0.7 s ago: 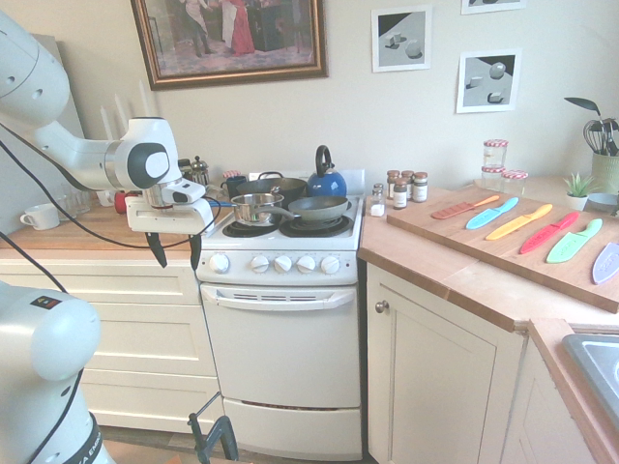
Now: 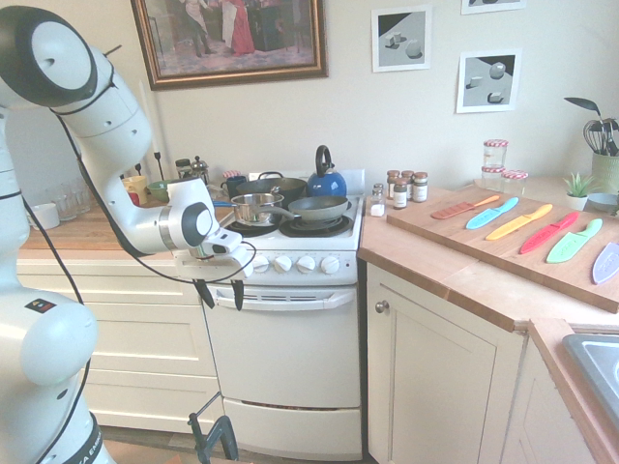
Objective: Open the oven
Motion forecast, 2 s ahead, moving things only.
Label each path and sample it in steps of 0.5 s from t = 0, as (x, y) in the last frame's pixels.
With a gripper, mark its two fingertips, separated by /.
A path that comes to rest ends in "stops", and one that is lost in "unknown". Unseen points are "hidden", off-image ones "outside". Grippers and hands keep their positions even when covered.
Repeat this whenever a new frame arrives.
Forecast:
white oven door: (283, 345) (283, 345) (283, 345) (278, 358) (274, 368)
robot gripper: (212, 308)/(239, 310) (238, 303)/(264, 303) (245, 302)/(272, 303) (248, 338)/(278, 340) (251, 365)/(281, 367)

